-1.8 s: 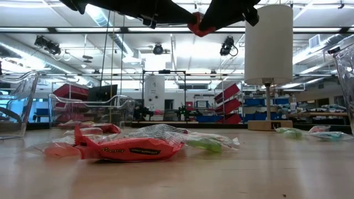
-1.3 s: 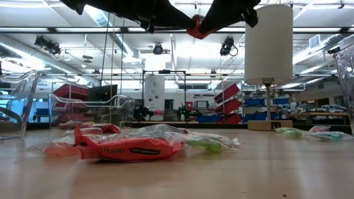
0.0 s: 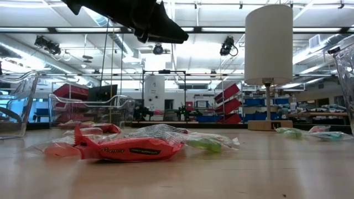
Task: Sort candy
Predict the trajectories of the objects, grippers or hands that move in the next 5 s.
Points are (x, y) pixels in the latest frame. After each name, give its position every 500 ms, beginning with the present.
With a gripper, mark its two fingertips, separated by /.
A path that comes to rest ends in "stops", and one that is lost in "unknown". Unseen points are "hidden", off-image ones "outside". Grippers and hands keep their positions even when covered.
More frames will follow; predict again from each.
robot's left gripper: (183, 40)/(187, 37) (182, 44)/(185, 41) (182, 44)/(185, 41) (182, 44)/(185, 41) (181, 44)/(185, 42) (145, 75)/(133, 71) (127, 83)/(106, 73) (125, 81)/(100, 74) (153, 80)/(139, 76) (146, 127)/(132, 125) (143, 144)/(133, 142)

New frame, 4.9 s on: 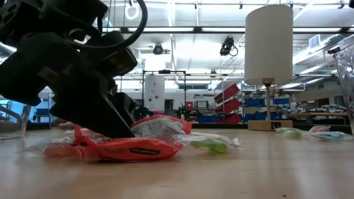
red and white candy packet: (159, 130) (161, 128) (175, 117) (189, 86) (194, 42) (184, 11) (175, 7) (175, 6) (173, 5) (173, 7) (193, 10)
robot's left gripper: (143, 145)/(131, 143) (140, 144)/(136, 144) (152, 131)/(149, 130) (174, 113)/(172, 113) (178, 38)/(177, 40) (171, 6)/(171, 8) (160, 4)/(160, 6) (160, 5)/(160, 6) (158, 6)/(158, 7) (158, 6)/(158, 8) (160, 4)/(162, 12)
robot's right gripper: outside outside/(353, 2) (332, 5)/(332, 5) outside outside outside outside outside/(185, 12) outside/(183, 5) (183, 7)/(183, 7) (190, 15)/(190, 15)

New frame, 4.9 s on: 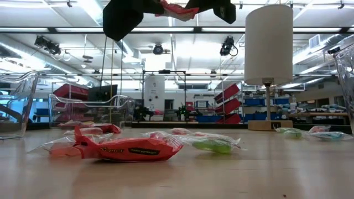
red and white candy packet: (177, 11) (258, 6) (339, 1) hidden hidden hidden hidden hidden hidden hidden hidden
robot's left gripper: (161, 5)/(162, 10) (159, 2)/(162, 17) (153, 3)/(158, 17) (154, 4)/(159, 18) (154, 4)/(159, 18) (154, 4)/(159, 17) (158, 12)/(163, 25) (188, 24)/(188, 36) (169, 57)/(155, 64) (97, 27)/outside (112, 84)/(75, 78)
robot's right gripper: (187, 12)/(187, 12) (227, 22)/(227, 22) outside outside outside outside outside outside outside outside outside

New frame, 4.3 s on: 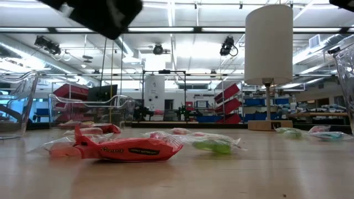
Reese's peanut butter cup packet: (129, 148) (130, 148) (131, 148) (132, 148) (142, 136) (166, 90) (166, 53) (137, 82) (116, 115) (102, 135) (92, 143)
orange candy in clear wrapper: (64, 148) (64, 148) (64, 148) (64, 148) (80, 138) (122, 97) (142, 65) (110, 91) (85, 113) (63, 139) (60, 142)
robot's left gripper: (116, 34)/(69, 7) (102, 62)/(54, 42) (104, 120)/(67, 126) (97, 139)/(80, 148) (97, 137)/(97, 138) (147, 64)/(147, 64) (166, 6)/(166, 6) (125, 55)/(125, 55) (107, 88)/(107, 88) (82, 103)/(74, 109) (67, 110)/(46, 122)

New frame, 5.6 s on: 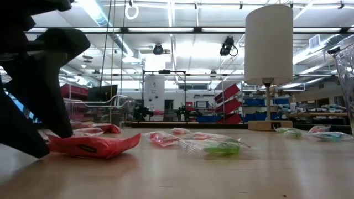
Reese's peanut butter cup packet: (91, 145) (94, 144) (103, 131) (139, 73) (168, 27) hidden hidden hidden hidden hidden hidden
robot's left gripper: (70, 138)/(48, 154) (68, 145)/(54, 157) (74, 143)/(74, 143) (121, 76)/(121, 76) outside outside outside outside outside outside outside

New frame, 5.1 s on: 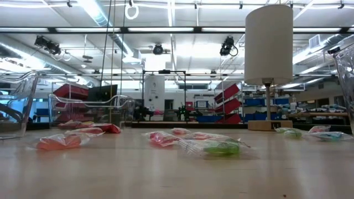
robot's left gripper: outside outside outside outside outside outside outside outside (203, 31)/(201, 34) (176, 17)/(174, 17) (135, 14)/(134, 14)
robot's right gripper: outside outside outside outside outside outside outside outside outside outside (161, 15)/(162, 17)

